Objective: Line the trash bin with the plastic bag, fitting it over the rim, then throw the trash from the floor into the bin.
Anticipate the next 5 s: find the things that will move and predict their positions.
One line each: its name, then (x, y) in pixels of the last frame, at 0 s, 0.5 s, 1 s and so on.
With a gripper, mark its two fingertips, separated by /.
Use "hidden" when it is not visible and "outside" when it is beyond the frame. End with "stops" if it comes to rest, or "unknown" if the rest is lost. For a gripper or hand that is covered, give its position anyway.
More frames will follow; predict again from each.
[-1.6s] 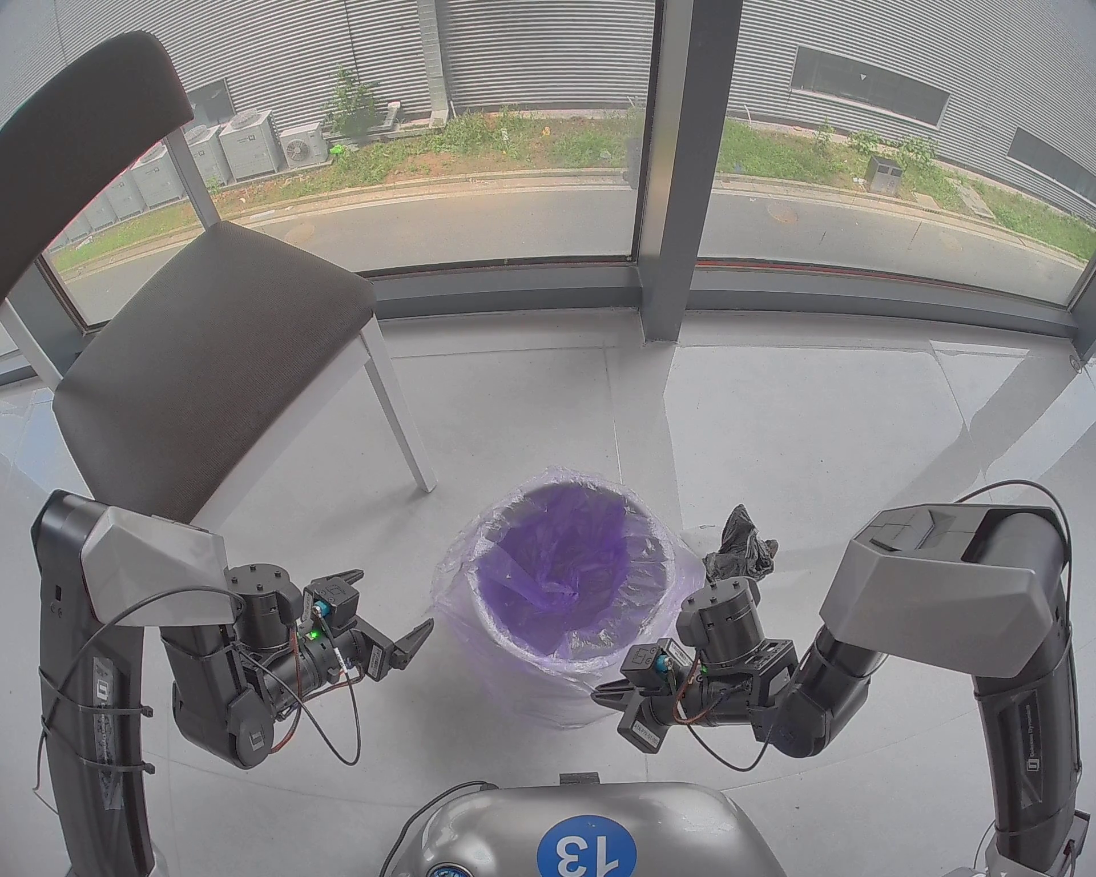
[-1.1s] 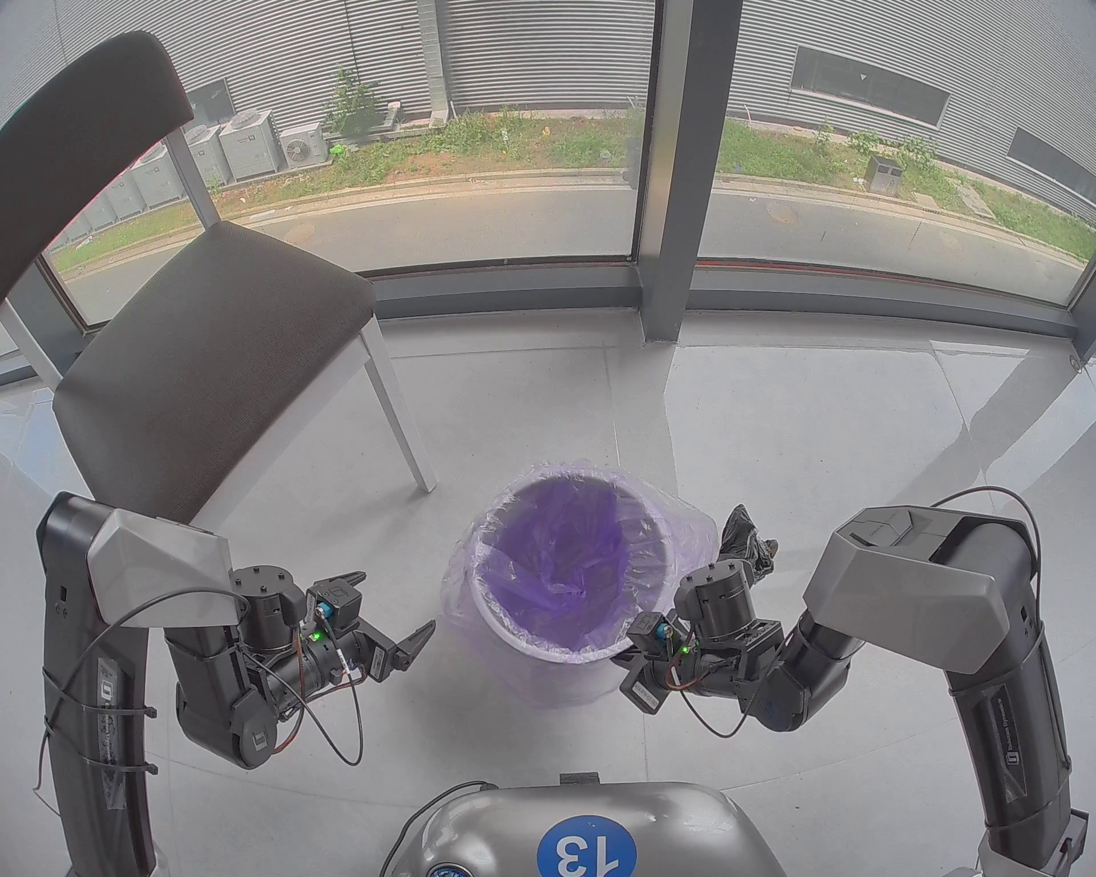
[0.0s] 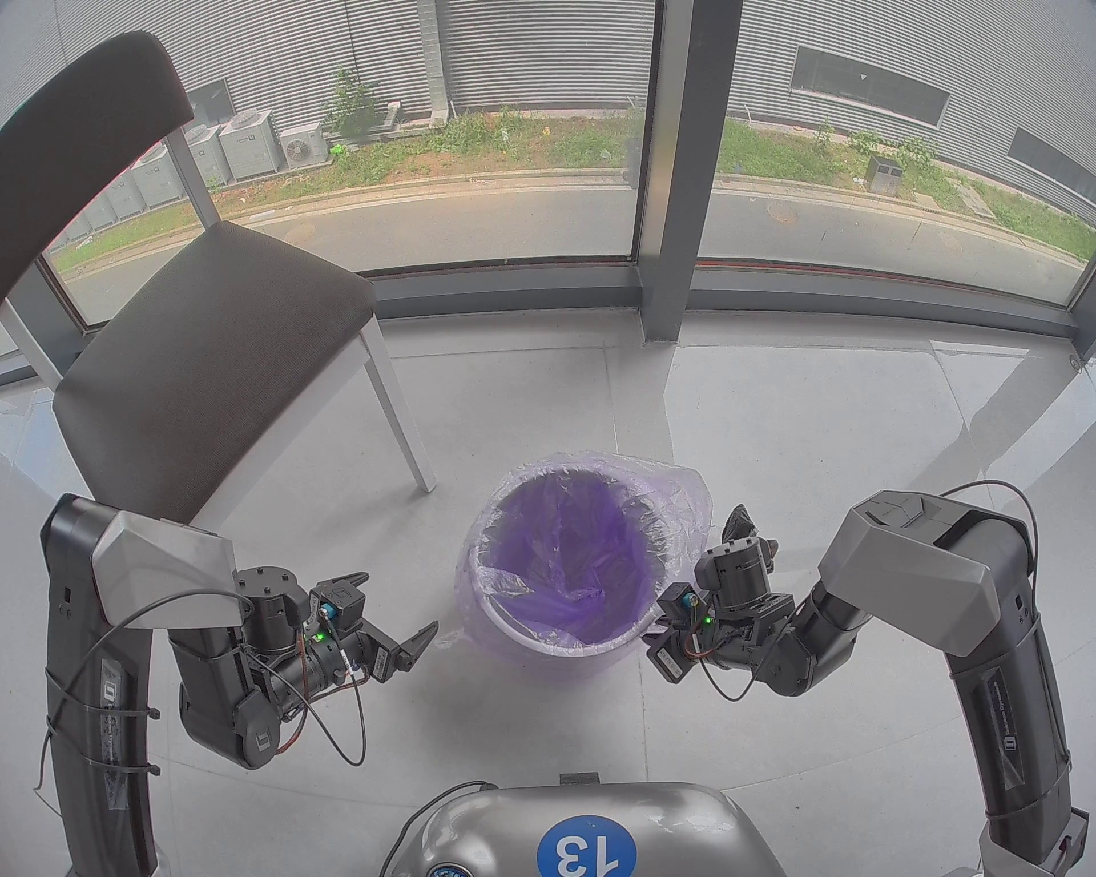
robot's left gripper: (370, 581)/(435, 630) (368, 579)/(433, 628) (369, 581)/(434, 630) (373, 585)/(437, 635) (376, 594)/(439, 643) (375, 595)/(438, 644) (378, 600)/(441, 648) (379, 601)/(442, 649) (379, 602)/(441, 650) (385, 608)/(448, 658) (400, 601)/(464, 656)
robot's right gripper: (640, 643)/(662, 621) (686, 655)/(733, 595) (700, 562)/(763, 539) (688, 469)/(748, 489) (663, 480)/(719, 509) (688, 506)/(691, 508) (679, 519)/(682, 520) (675, 521)/(678, 522) (648, 522)/(704, 539) (667, 502)/(730, 511) (694, 469)/(764, 469)

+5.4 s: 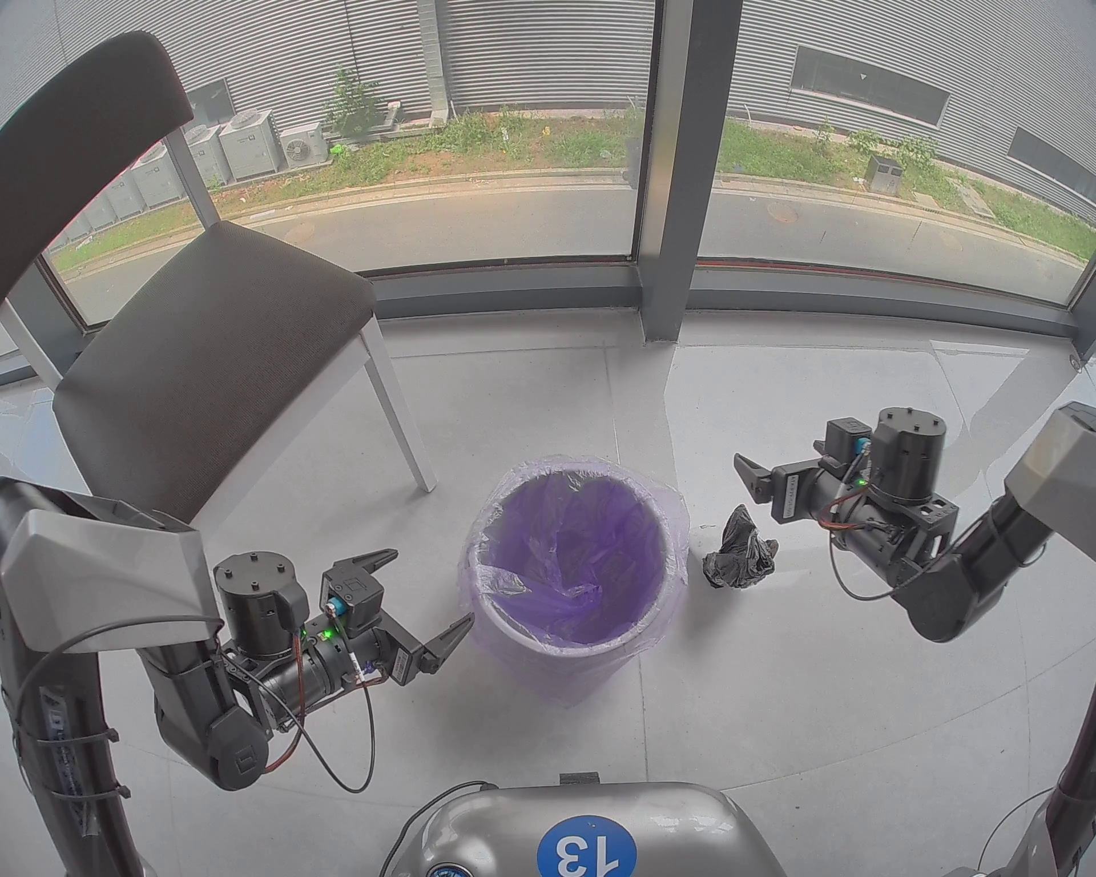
crumpled black and white plastic trash: (736, 552) (736, 552) (736, 552) (736, 552) (736, 552) (736, 555) (736, 557) (734, 557) (754, 512) (795, 409) (796, 337)
robot's left gripper: (398, 555)/(471, 619) (365, 570)/(445, 649) (290, 516)/(382, 590) (266, 454)/(365, 511) (283, 414)/(388, 454) (290, 421)/(396, 464) (291, 423)/(396, 466) (294, 425)/(399, 468) (294, 414)/(405, 458) (295, 447)/(411, 502) (251, 473)/(366, 534)
robot's right gripper: (748, 456)/(825, 442) (803, 512)/(877, 470) (743, 541)/(808, 498) (717, 533)/(780, 507) (708, 540)/(769, 529) (708, 550)/(769, 542) (709, 566)/(769, 562) (736, 561)/(742, 560) (755, 544)/(759, 544) (818, 406)/(823, 406) (789, 345)/(794, 343)

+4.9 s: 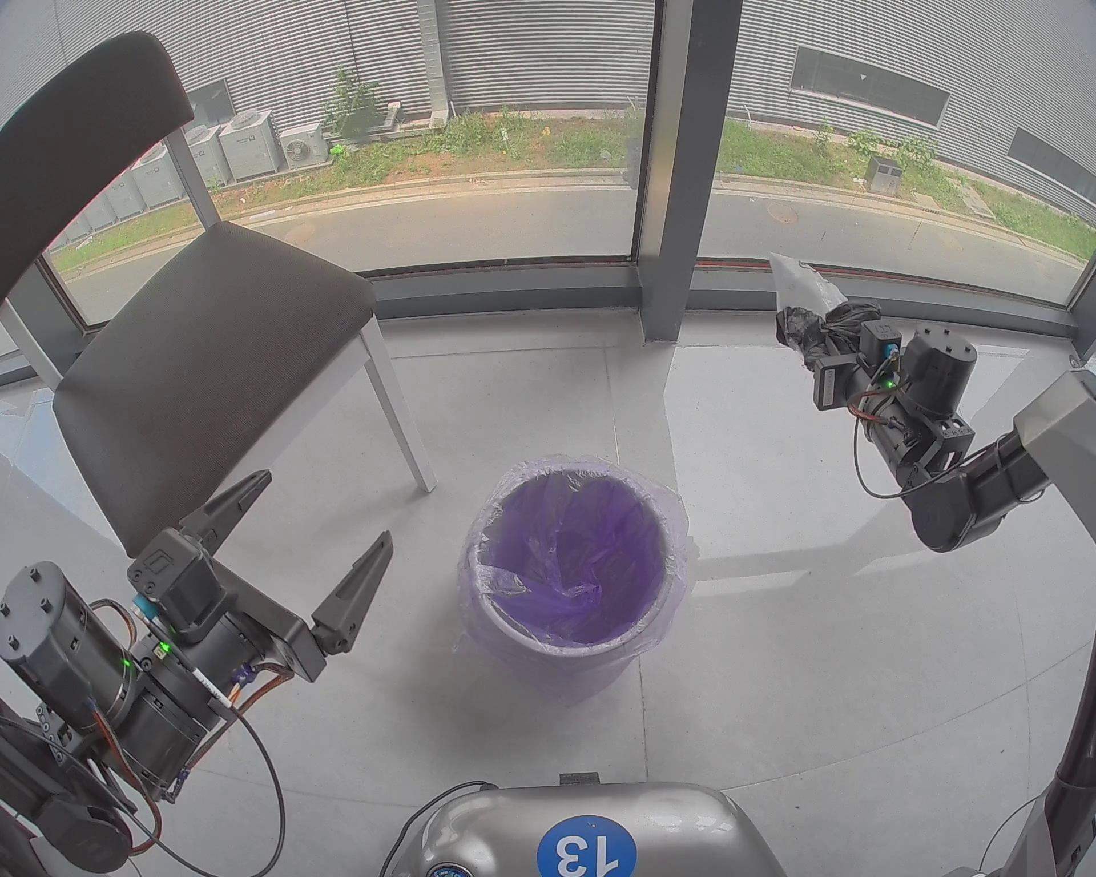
crumpled black and white plastic trash: (820, 317) (730, 392) (641, 467) (569, 533) (574, 556) (582, 564) (586, 580) stops
robot's left gripper: (265, 479)/(380, 543) (249, 478)/(359, 533) (269, 506)/(373, 560) (251, 497)/(347, 547) (253, 499)/(348, 549) (248, 502)/(342, 550) (241, 505)/(333, 550) (242, 506)/(334, 552) (243, 507)/(335, 553) stops
robot's right gripper: (818, 334)/(822, 333) (694, 398)/(699, 395) (627, 507)/(631, 502) (600, 547)/(604, 543) (602, 554)/(605, 550) (604, 569)/(606, 565) (603, 580)/(605, 576) (599, 581)/(601, 577) (587, 578)/(593, 565) (572, 606)/(604, 537) (555, 571)/(594, 503)

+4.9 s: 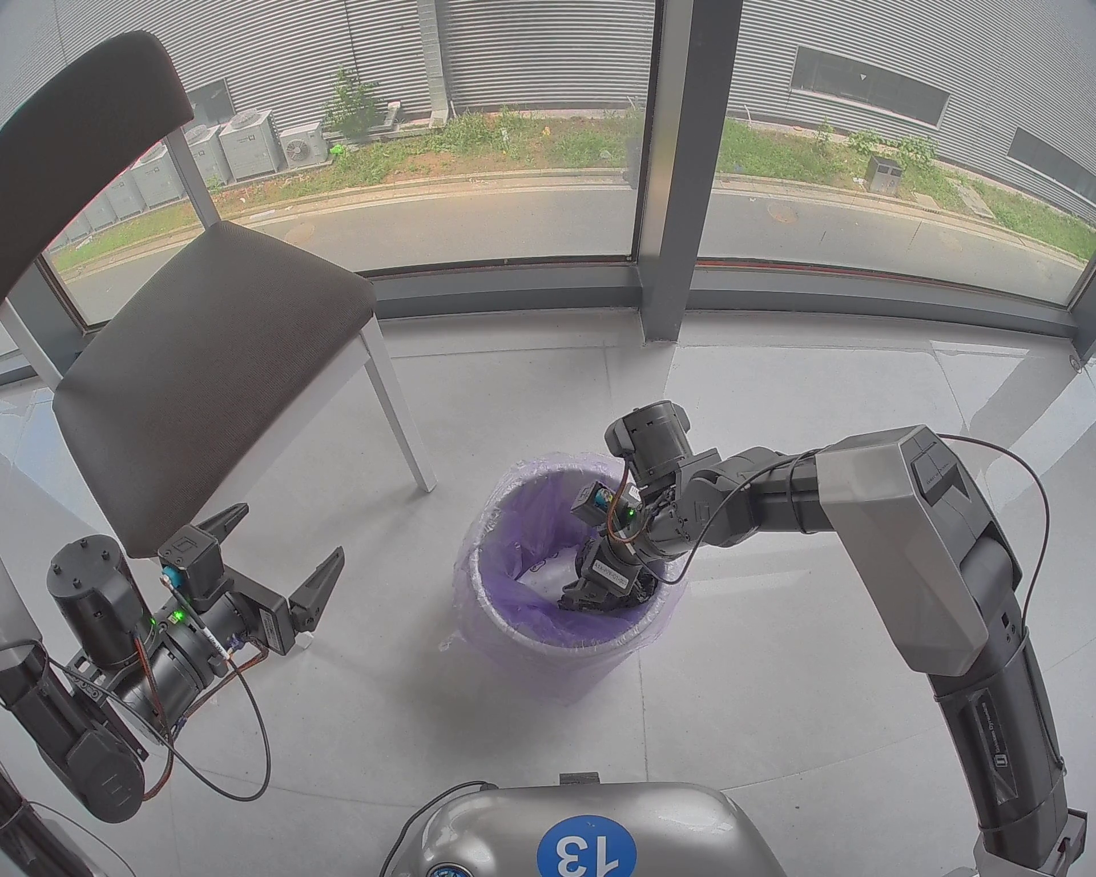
robot's left gripper: (250, 513)/(341, 560) (249, 510)/(341, 558) (258, 517)/(350, 568) (273, 534)/(367, 593) (296, 565)/(390, 634) (324, 611)/(411, 668) (328, 612)/(416, 668) (314, 423)/(413, 460) (179, 293)/(269, 297) (36, 244)/(115, 230) outside
robot's right gripper: (562, 580)/(599, 512) (532, 561)/(576, 494) (527, 517)/(578, 450) (599, 455)/(658, 382) (696, 464)/(768, 401) (758, 472)/(837, 416) (849, 503)/(931, 463) (923, 468)/(1001, 461) (971, 351)/(1046, 371) (973, 360)/(1052, 356) outside

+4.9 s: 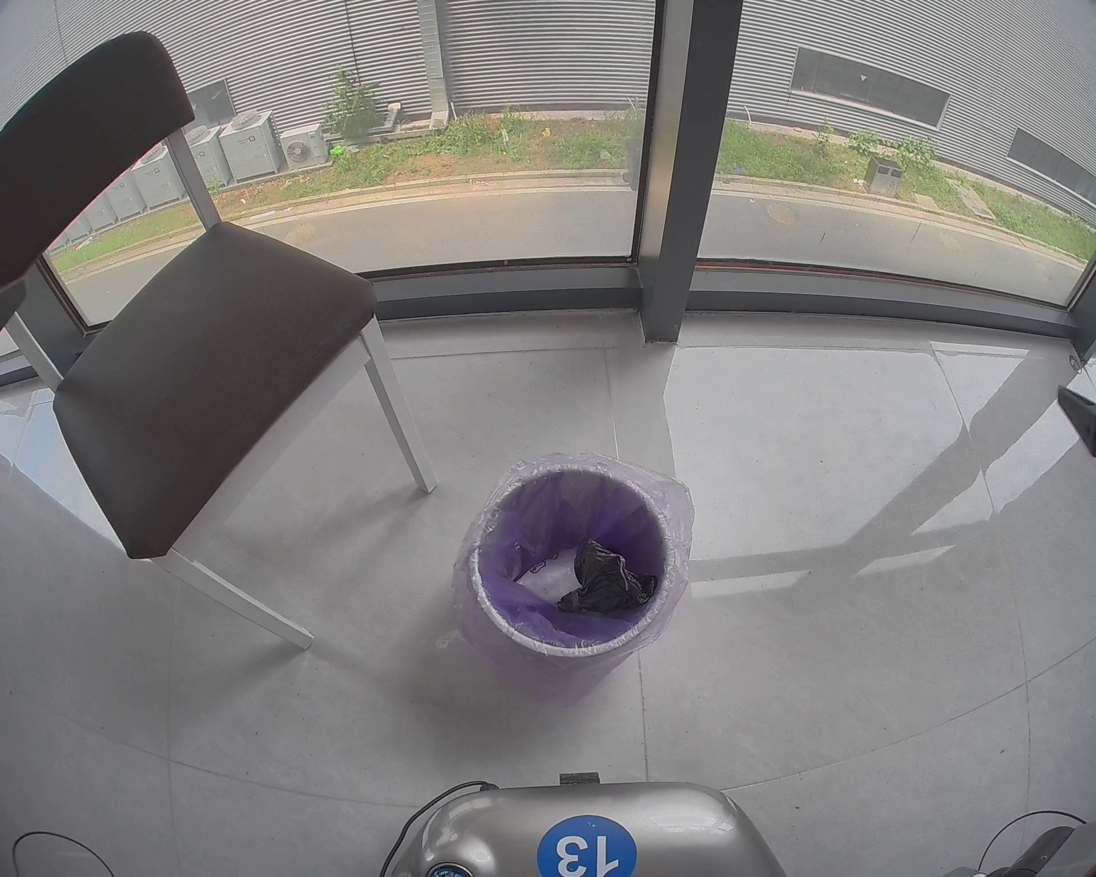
robot's left gripper: outside/(7, 310) outside outside outside outside outside outside (26, 710)/(90, 740) (45, 726)/(111, 755) (38, 726)/(103, 748) (27, 731)/(81, 734)
robot's right gripper: (1087, 385)/outside outside outside outside outside outside outside outside (1077, 692)/outside stops

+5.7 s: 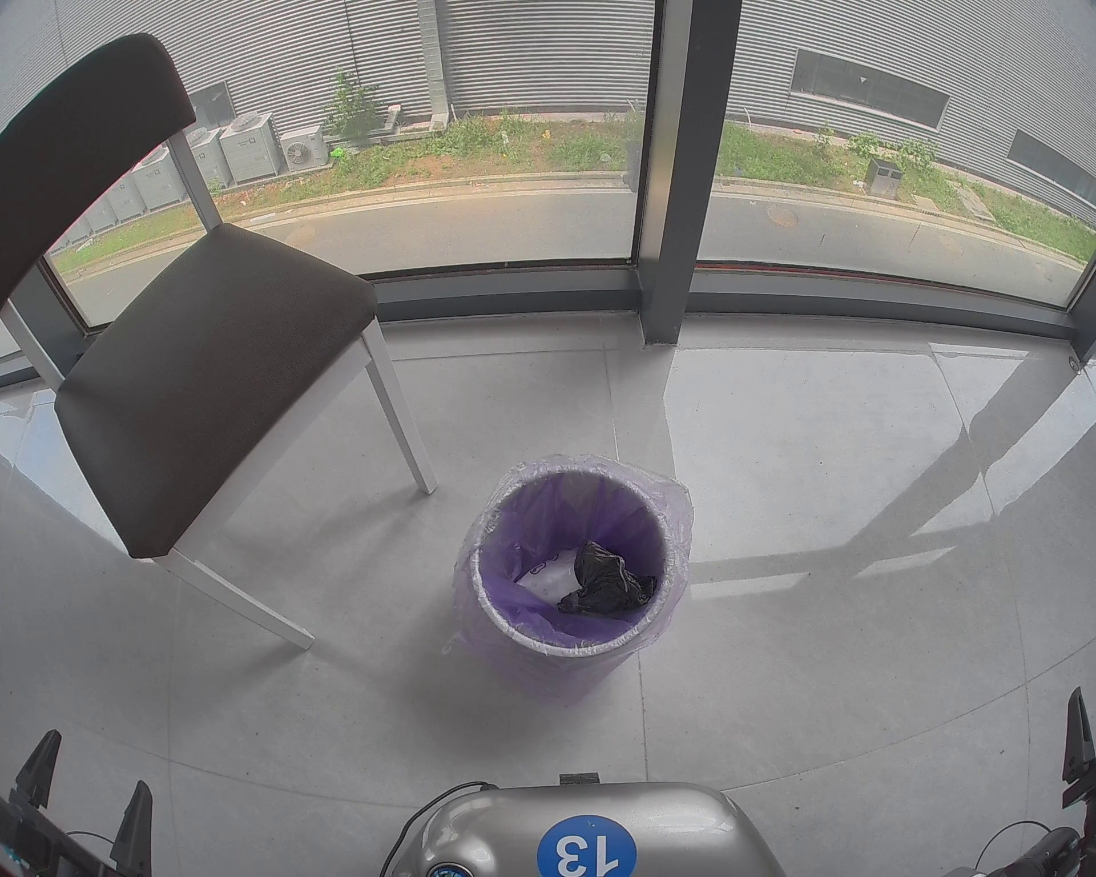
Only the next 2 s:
robot's left gripper: (62, 737)/(147, 788) (32, 733)/(108, 757) (68, 743)/(149, 788) (68, 743)/(148, 787) unknown
robot's right gripper: (1082, 689)/outside (1090, 680)/outside (1028, 742)/(1086, 695) (1027, 743)/(1085, 697) unknown

